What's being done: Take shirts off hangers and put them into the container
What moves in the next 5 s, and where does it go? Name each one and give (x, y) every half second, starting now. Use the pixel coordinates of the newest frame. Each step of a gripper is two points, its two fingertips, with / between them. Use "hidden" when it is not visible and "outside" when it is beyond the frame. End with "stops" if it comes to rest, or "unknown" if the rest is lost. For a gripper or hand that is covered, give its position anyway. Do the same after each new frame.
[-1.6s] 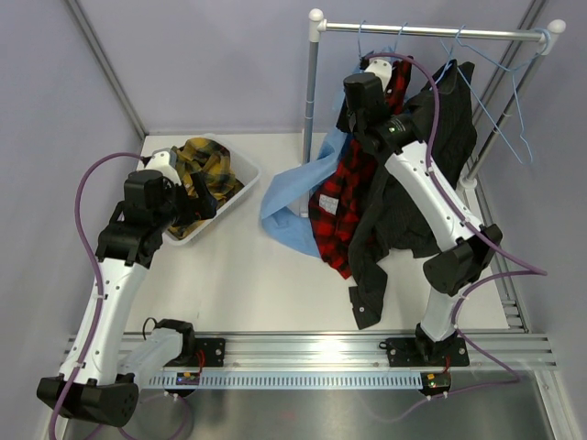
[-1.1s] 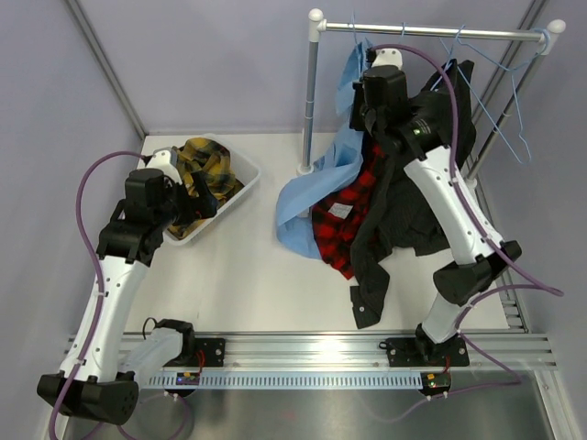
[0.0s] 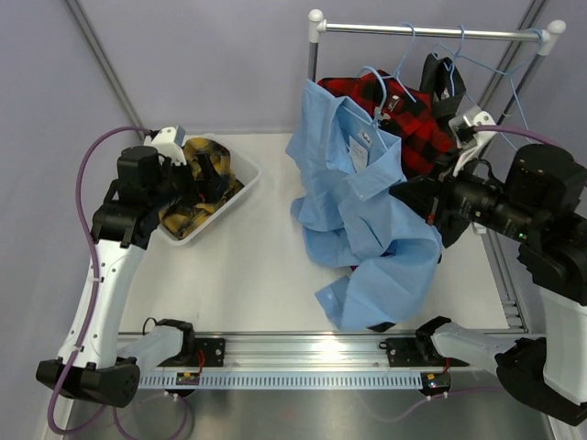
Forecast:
light blue shirt: (367, 211) (351, 227) (335, 244) (325, 255) (325, 256) (325, 254) (327, 247) stops
blue wire hanger: (371, 128) (343, 144) (315, 160) (296, 171) (293, 174) (292, 174) (285, 174) (286, 174) (283, 172) (276, 172) (267, 176)
robot's left gripper: (195, 185)/(227, 183) (194, 181)/(226, 179) (185, 175)/(219, 176) (258, 160)/(291, 174) (296, 150)/(316, 157) (298, 149)/(298, 149) (290, 142)/(291, 142) (291, 140)/(292, 140) (284, 142)/(285, 142) (259, 142)/(260, 142) (252, 151)/(253, 151)
robot's right gripper: (393, 187)/(393, 187) (393, 185)/(393, 185) (345, 194)/(345, 194) (329, 212)/(329, 212) (327, 213)/(327, 213) (323, 213)/(335, 202) (332, 196)/(349, 183) (298, 198)/(323, 197) (304, 182)/(304, 182) (347, 184)/(347, 184) (353, 197)/(353, 197)

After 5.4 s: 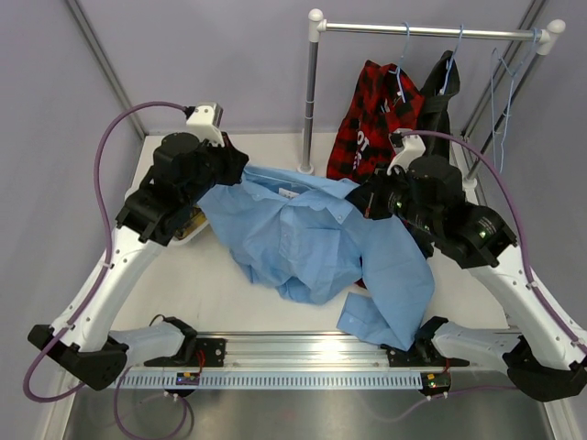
light blue shirt: (324, 245) (321, 244) (318, 244) (321, 243) (321, 246) (299, 239) (301, 238) (300, 238) (299, 239) (298, 244) (296, 247)
blue wire hanger: (261, 180) (257, 181) (253, 185) (257, 185) (257, 186) (241, 181) (251, 181) (249, 181) (248, 183) (250, 184) (246, 189)
robot's left gripper: (242, 155)/(243, 155) (238, 155)/(238, 155) (234, 160)/(234, 160) (234, 161)/(235, 162) (240, 160)/(241, 160) (218, 152)/(219, 152) (229, 151)/(230, 151) (230, 153)/(231, 153) (224, 153)/(225, 153) (222, 151)/(222, 151) (214, 158)/(215, 158)
robot's right gripper: (351, 194)/(351, 194) (354, 196)/(354, 196) (346, 202)/(346, 202) (347, 184)/(347, 184) (356, 202)/(356, 202) (364, 194)/(372, 194) (318, 187)/(346, 189) (300, 169)/(333, 175) (319, 185)/(319, 185) (324, 197)/(324, 197) (312, 207)/(312, 207)

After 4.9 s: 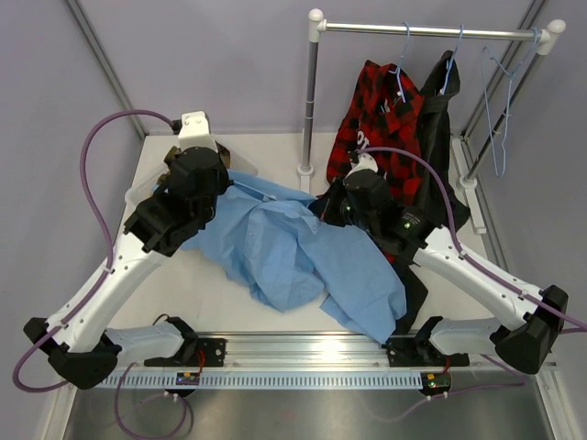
light blue shirt: (295, 247) (304, 240) (300, 244) (312, 246) (314, 247) (305, 245) (292, 238) (292, 238) (292, 238) (288, 240) (285, 241)
blue wire hanger: (244, 192) (259, 174) (259, 180) (259, 186) (260, 187) (250, 184) (244, 176) (249, 176) (254, 177) (255, 179) (254, 181)
robot's left gripper: (215, 159)/(216, 159) (222, 141)/(223, 141) (229, 149)/(230, 149) (232, 163)/(233, 163) (234, 164)/(234, 164) (225, 167)/(226, 168) (227, 143)/(228, 143) (230, 144)/(231, 144) (229, 144)/(230, 144) (225, 150)/(226, 150) (217, 147)/(218, 147)
robot's right gripper: (313, 207)/(313, 207) (321, 187)/(321, 187) (331, 202)/(331, 202) (343, 185)/(343, 185) (345, 187)/(345, 187) (337, 192)/(338, 192) (339, 172)/(359, 171) (306, 175)/(333, 173) (325, 164)/(325, 164) (327, 182)/(327, 182) (328, 191)/(328, 191)

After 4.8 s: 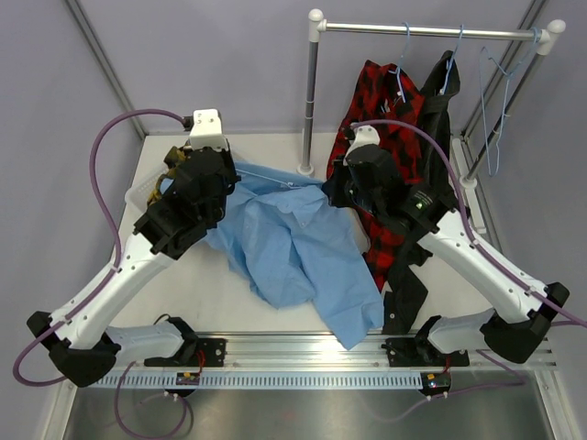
light blue shirt: (284, 241) (285, 241) (284, 242) (279, 244) (284, 246) (284, 229) (285, 231) (286, 235) (286, 239) stops
blue wire hanger: (253, 181) (255, 181) (253, 183) (244, 187) (258, 183) (268, 175) (272, 177) (275, 179) stops
robot's left gripper: (219, 149)/(220, 149) (216, 146)/(217, 146) (232, 154)/(233, 154) (226, 154)/(227, 154) (252, 145)/(253, 145) (255, 140)/(255, 140) (259, 132)/(260, 131) stops
robot's right gripper: (327, 186)/(327, 186) (324, 197)/(324, 197) (339, 196)/(339, 196) (308, 214)/(308, 214) (294, 229)/(294, 229) (302, 226)/(302, 226) (328, 228)/(328, 228) (327, 220)/(337, 213) (307, 204)/(317, 194) (296, 224)/(304, 214) (297, 227)/(297, 227)

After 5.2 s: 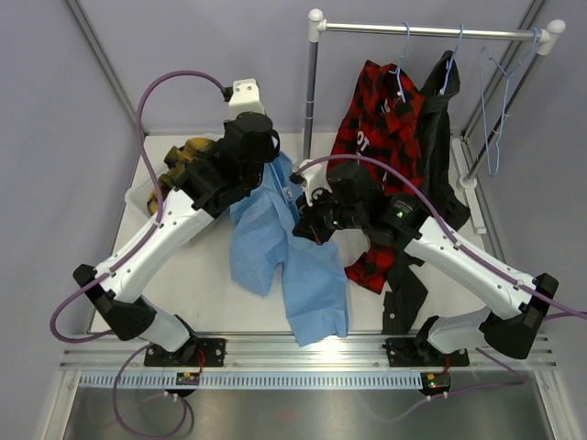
light blue shirt: (284, 241) (283, 241) (283, 239) (283, 235) (282, 234) (282, 233) (283, 235) (285, 230) (287, 224) stops
blue wire hanger: (277, 181) (276, 182) (276, 181) (273, 179) (272, 178) (271, 178) (274, 179) (279, 169) (285, 157) stops
robot's left gripper: (260, 133)/(260, 132) (259, 137)/(260, 137) (256, 142)/(257, 142) (253, 142)/(254, 141) (257, 144)/(258, 144) (256, 145)/(256, 144) (229, 145)/(268, 138) (198, 149)/(236, 141) (266, 221)/(290, 213) (277, 208)/(292, 199) (293, 207)/(299, 203)
robot's right gripper: (295, 232)/(295, 232) (295, 240)/(295, 240) (299, 239)/(299, 239) (299, 220)/(309, 212) (271, 211)/(280, 206) (275, 204)/(275, 204) (282, 208)/(282, 208) (292, 205)/(292, 205) (292, 184)/(292, 184) stops

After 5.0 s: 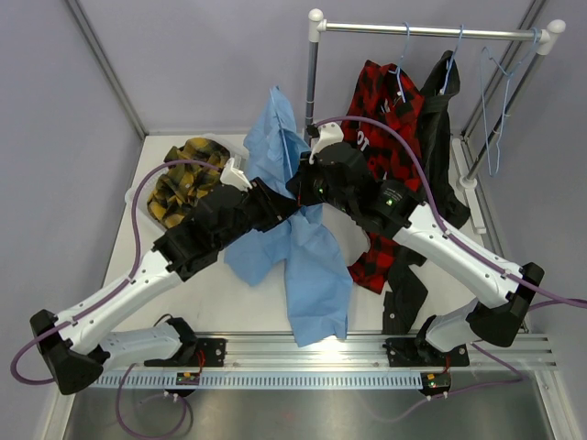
light blue shirt: (288, 222) (291, 222) (291, 222) (292, 220) (294, 218) (296, 215) (299, 209) (301, 203) (304, 195) (308, 201) (304, 204)
blue wire hanger: (286, 154) (288, 153) (289, 154) (292, 153) (295, 152) (299, 149) (304, 144) (308, 139) (311, 124) (314, 137) (313, 143)
robot's left gripper: (295, 206)/(299, 203) (305, 209)/(305, 209) (299, 217)/(303, 216) (303, 222)/(307, 221) (300, 227)/(308, 227) (309, 225)/(309, 225) (306, 227)/(311, 228) (307, 228)/(313, 230) (296, 257)/(304, 260) (266, 230)/(288, 233) (289, 200)/(307, 200)
robot's right gripper: (290, 184)/(290, 184) (294, 186)/(294, 186) (293, 188)/(293, 188) (296, 188)/(296, 188) (300, 186)/(300, 186) (303, 182)/(303, 182) (306, 180)/(306, 180) (309, 180)/(309, 180) (309, 152)/(309, 152) (311, 168)/(311, 168) (311, 175)/(311, 175)

